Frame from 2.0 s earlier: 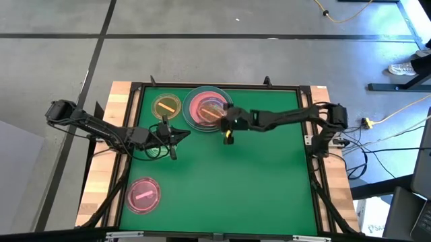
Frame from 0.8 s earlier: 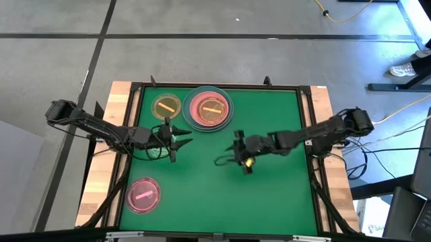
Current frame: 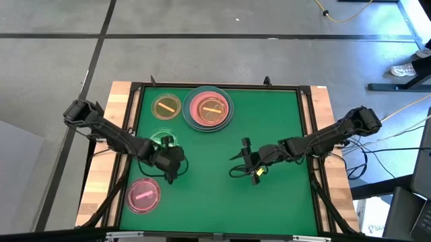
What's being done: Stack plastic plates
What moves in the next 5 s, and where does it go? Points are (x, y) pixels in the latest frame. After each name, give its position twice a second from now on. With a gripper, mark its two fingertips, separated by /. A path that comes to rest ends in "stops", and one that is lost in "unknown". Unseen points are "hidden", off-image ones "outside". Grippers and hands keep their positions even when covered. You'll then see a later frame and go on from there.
small translucent green plate: (162, 142) (162, 142) (162, 142) (174, 141) (192, 127) (208, 115) (211, 112) stops
robot's left gripper: (180, 156)/(180, 160) (168, 156)/(169, 160) (167, 154)/(168, 157) (173, 154)/(173, 154) (194, 141)/(194, 141) (208, 128)/(208, 128) (211, 121)/(212, 121) (208, 121)/(209, 126) (176, 120)/(178, 125) (171, 119)/(173, 123) (171, 115)/(173, 119)

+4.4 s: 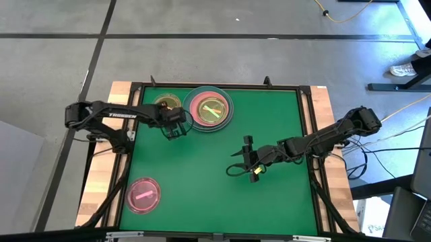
small translucent orange plate: (166, 106) (167, 106) (167, 105) (168, 103) (178, 99) (202, 102) (210, 106) (211, 110) stops
robot's left gripper: (172, 119)/(173, 123) (171, 116)/(173, 120) (171, 117)/(171, 117) (171, 115)/(171, 115) (181, 111)/(181, 111) (203, 114)/(203, 114) (208, 117)/(208, 117) (205, 118)/(207, 124) (186, 151)/(186, 157) (156, 172)/(156, 178) (151, 176)/(151, 182)

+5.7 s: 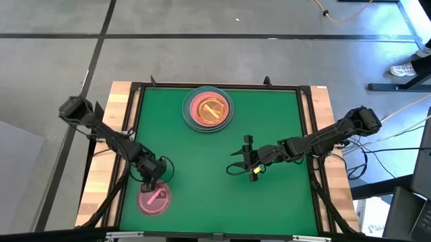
translucent pink plate: (154, 197) (190, 168) (200, 129) (207, 107) stops
robot's left gripper: (154, 181)/(154, 181) (181, 157)/(181, 157) (189, 110)/(189, 111) (194, 100)/(194, 100) (194, 104)/(198, 106) (203, 125)/(204, 131) (197, 140)/(197, 143) (189, 137)/(189, 138) (181, 138)/(181, 138) (173, 134)/(173, 134) (171, 136)/(171, 136)
robot's right gripper: (232, 164)/(231, 156) (232, 164)/(231, 155) (231, 164)/(231, 155) (231, 164)/(231, 155) (231, 164)/(231, 155) (232, 166)/(231, 158) (234, 154)/(233, 146) (247, 146)/(246, 139) (259, 136)/(259, 128) (269, 134)/(270, 130) (270, 133)/(270, 133)

